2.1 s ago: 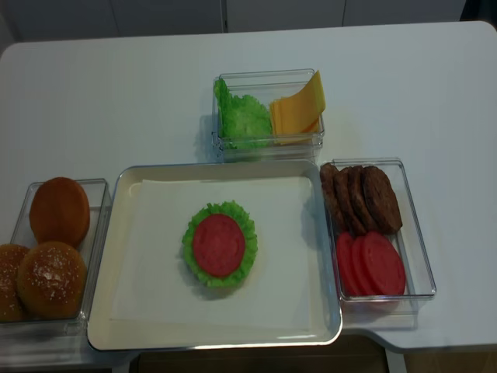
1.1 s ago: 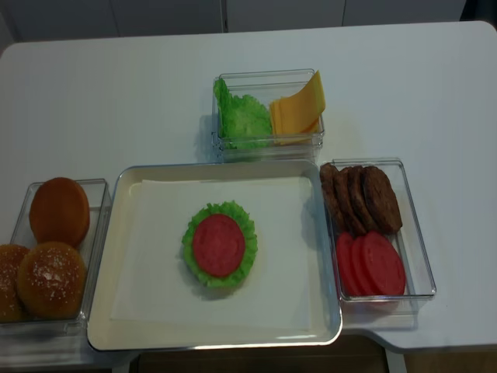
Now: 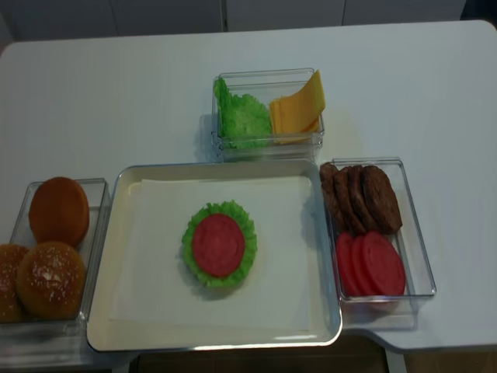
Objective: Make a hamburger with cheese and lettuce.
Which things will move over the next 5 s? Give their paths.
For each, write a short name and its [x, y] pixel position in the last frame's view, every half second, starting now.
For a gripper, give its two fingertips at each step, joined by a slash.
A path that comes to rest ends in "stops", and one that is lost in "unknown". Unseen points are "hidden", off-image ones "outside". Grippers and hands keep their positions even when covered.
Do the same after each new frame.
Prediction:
black robot gripper: outside outside [469, 235]/[488, 232] [382, 158]/[425, 155] [327, 162]/[363, 154] [312, 181]/[343, 171] [313, 186]/[342, 175] [314, 187]/[339, 177] [316, 189]/[339, 179] [319, 190]/[335, 182] [323, 188]/[334, 182]

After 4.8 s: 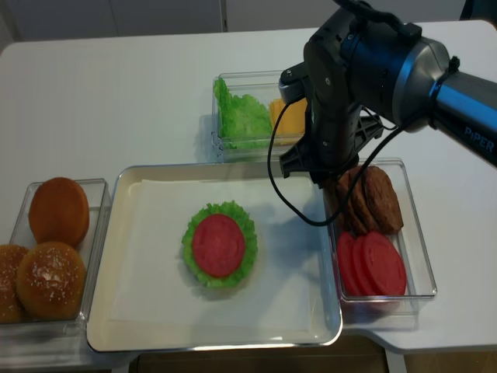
brown meat patty: [335, 198] [337, 196] [340, 184] [342, 172] [336, 161] [309, 167] [275, 191] [252, 212] [238, 223] [235, 224] [233, 228]
black robot gripper: [322, 188]/[333, 183] [324, 187]/[335, 181] [328, 173]/[339, 167] [331, 159]/[344, 153] [326, 149]/[339, 143] [297, 158]/[311, 152] [260, 186]/[276, 177] [233, 212]/[250, 201] [216, 227]/[234, 214] [212, 230]/[230, 216] [209, 235]/[227, 221]

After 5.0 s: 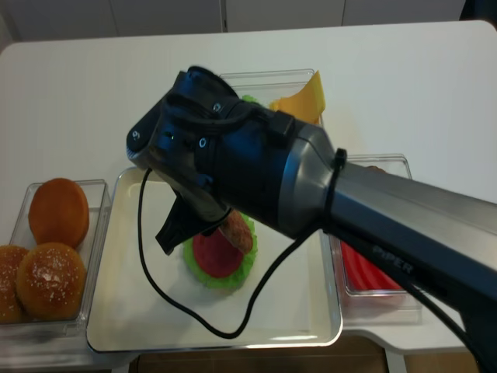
brown meat patty: [233, 228] [231, 228] [231, 228] [229, 229] [226, 234] [225, 236] [225, 235] [219, 245] [216, 253] stops
black robot gripper: [209, 235]/[228, 221] [207, 236]/[225, 221] [207, 236]/[225, 221] [204, 238]/[223, 223] [202, 243]/[220, 228] [201, 247]/[220, 231] [199, 250]/[221, 230] [194, 256]/[227, 223] [191, 258]/[231, 218] [229, 230]/[269, 196] [314, 169]/[354, 151]

